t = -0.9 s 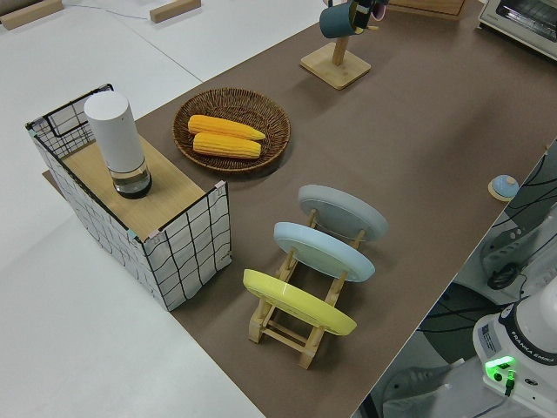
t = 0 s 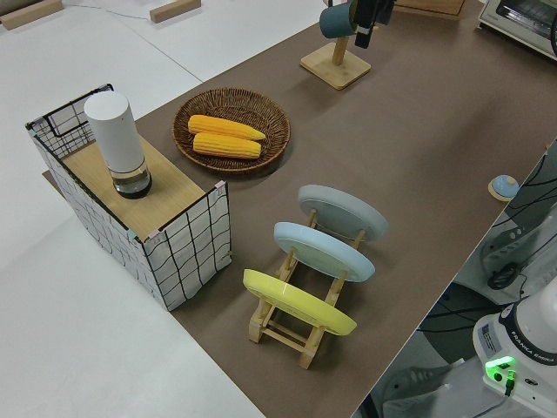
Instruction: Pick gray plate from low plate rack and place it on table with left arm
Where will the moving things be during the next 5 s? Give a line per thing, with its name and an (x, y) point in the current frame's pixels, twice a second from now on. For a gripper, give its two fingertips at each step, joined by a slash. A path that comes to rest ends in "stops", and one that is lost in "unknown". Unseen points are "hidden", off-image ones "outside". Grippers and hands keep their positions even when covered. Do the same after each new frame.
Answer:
gray plate: (343, 214) (343, 214) (343, 214) (343, 214) (343, 214) (346, 207) (356, 184) (367, 162) (383, 147) (396, 145) (394, 161)
robot gripper: (361, 46)/(380, 24) (359, 83)/(378, 65) (356, 120)/(375, 107) (345, 155)/(359, 142) (335, 189)/(344, 177) (331, 204)/(337, 193) (343, 179)/(349, 169) (355, 155)/(361, 146) (371, 145)/(376, 136) (383, 148)/(386, 140) (381, 166)/(384, 157)

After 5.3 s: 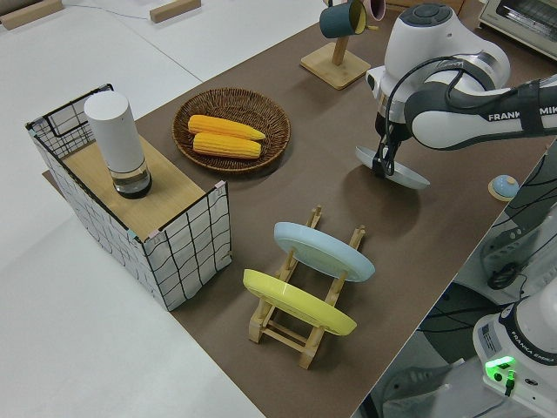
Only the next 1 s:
robot gripper: (379, 175)/(383, 166) (379, 146)/(390, 129) (379, 117)/(397, 91)

